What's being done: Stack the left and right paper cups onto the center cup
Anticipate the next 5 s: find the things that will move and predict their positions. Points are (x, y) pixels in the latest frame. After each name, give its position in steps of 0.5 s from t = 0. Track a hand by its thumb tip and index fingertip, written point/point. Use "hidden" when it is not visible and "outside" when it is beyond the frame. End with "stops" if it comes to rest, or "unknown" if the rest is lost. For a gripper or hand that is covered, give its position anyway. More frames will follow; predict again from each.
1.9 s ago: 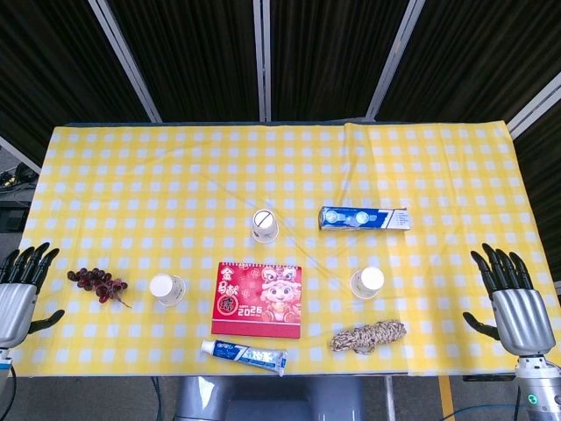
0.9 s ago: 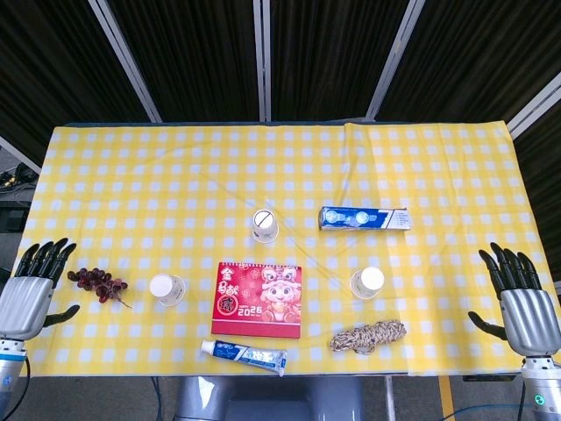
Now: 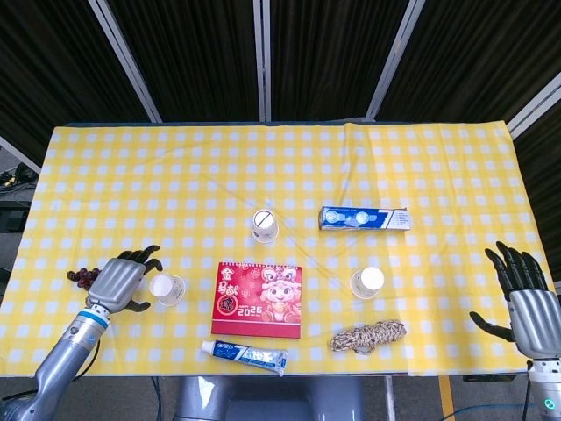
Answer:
white paper cup: (167, 289) (169, 288) (170, 264) (213, 215) (260, 207) (262, 213) (264, 218) stops
left robot hand: (149, 304)/(161, 269) (161, 299)/(171, 273) (163, 276)/(170, 250) (205, 226)/(214, 201) (253, 217)/(262, 192) (255, 222)/(265, 197) (257, 235)/(274, 190) (194, 242)/(206, 185) (93, 287)/(87, 227) (67, 304)/(57, 244) (66, 305)/(56, 246)
right robot hand: (471, 313)/(486, 250) (471, 312)/(486, 249) (476, 309)/(495, 246) (488, 301)/(511, 238) (502, 292)/(532, 231) (503, 291)/(532, 231) (503, 291)/(534, 231) (493, 298)/(518, 236) (458, 304)/(464, 252) (405, 299)/(400, 256) (375, 301)/(369, 262)

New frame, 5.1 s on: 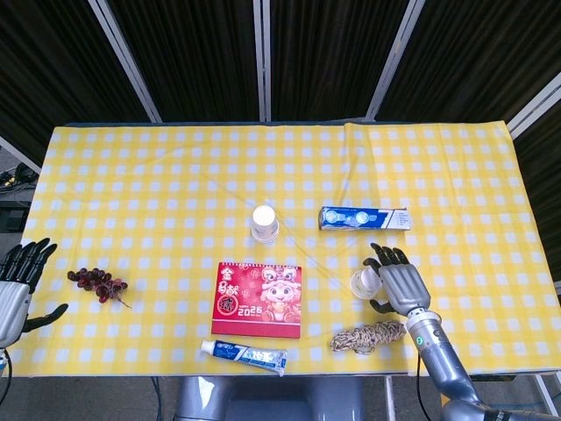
white paper cup: (367, 282) (367, 284) (360, 263) (322, 232) (291, 216) (273, 215) (266, 218) stops
left robot hand: (67, 305)/(56, 246) (63, 303)/(49, 242) (61, 301)/(48, 241) (60, 296)/(47, 238) (58, 294)/(44, 234) (56, 293)/(40, 233) (58, 295)/(44, 235) stops
right robot hand: (371, 302)/(365, 263) (373, 297)/(367, 268) (366, 277)/(361, 249) (329, 246)/(325, 218) (298, 231)/(294, 202) (279, 228)/(273, 201) (270, 234)/(261, 187) (284, 228)/(277, 176) (280, 221)/(273, 165) (270, 213)/(263, 159) (267, 210)/(261, 155)

